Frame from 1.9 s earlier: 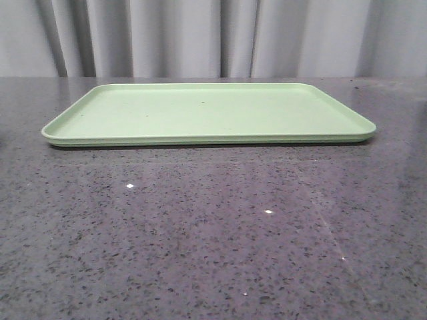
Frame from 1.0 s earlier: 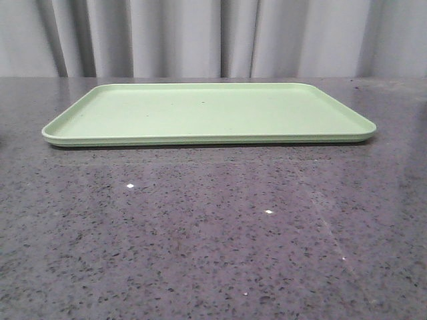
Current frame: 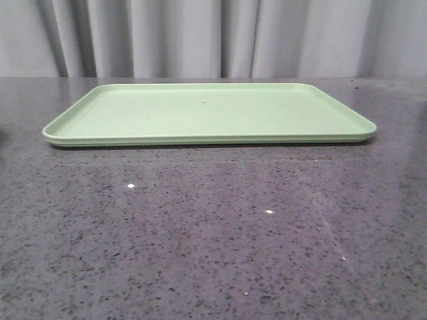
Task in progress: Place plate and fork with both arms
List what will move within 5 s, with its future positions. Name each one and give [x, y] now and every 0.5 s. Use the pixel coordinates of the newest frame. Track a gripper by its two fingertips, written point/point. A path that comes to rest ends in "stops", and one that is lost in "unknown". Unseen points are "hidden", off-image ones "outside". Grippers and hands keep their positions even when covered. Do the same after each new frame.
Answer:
pale pink plate: hidden [0, 121] [0, 105] [0, 74] [25, 46] [94, 46] [170, 63] [189, 98] [188, 102] [189, 107] [189, 107]
yellow fork: hidden hidden hidden hidden [36, 40] [131, 41] [197, 61] [213, 97] [211, 101] [213, 105] [213, 105]
light blue spoon: hidden hidden hidden hidden hidden [106, 41] [176, 61] [194, 97] [192, 101] [193, 105] [193, 105]
left gripper: outside outside outside outside outside [20, 49]/[26, 45] [104, 63]/[109, 61] [126, 97]/[131, 94] [125, 101]/[131, 99] [126, 103]/[132, 101] [112, 101]/[139, 89]

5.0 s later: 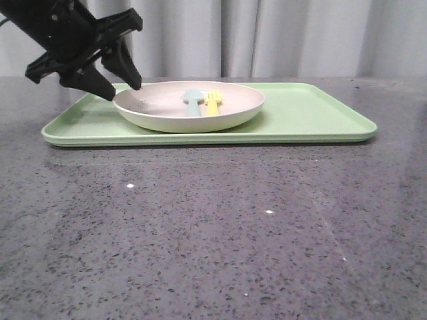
right gripper: outside outside outside outside outside outside [204, 41]/[243, 45] [201, 68]/[239, 69] [199, 86]/[237, 84] [201, 85]/[239, 83] [205, 87]/[242, 86]

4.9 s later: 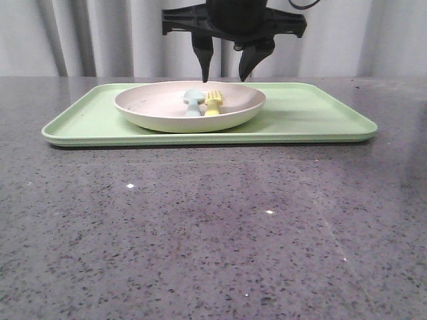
yellow fork: [213, 105] [213, 105] [213, 105] [215, 105] [216, 105] [219, 100] [243, 79] [286, 65] [304, 73] [304, 88] [302, 97]
right gripper: [205, 82]/[242, 81] [206, 106]/[242, 104] [202, 111]/[239, 110] [206, 112]/[230, 109] [209, 112]/[223, 109] [212, 107]/[226, 103] [233, 81]/[247, 77] [276, 67]/[289, 63] [294, 76]/[307, 72] [293, 91]/[306, 87] [291, 100]/[303, 96]

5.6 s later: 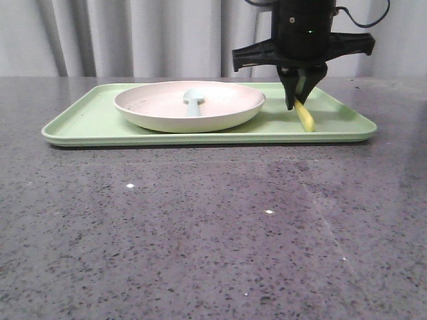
yellow fork: [301, 108] [295, 112] [291, 115] stops
right gripper: [290, 110]/[300, 106] [288, 110]/[302, 107] [287, 110]/[304, 107] [293, 60]/[312, 57] outside outside outside outside outside outside outside

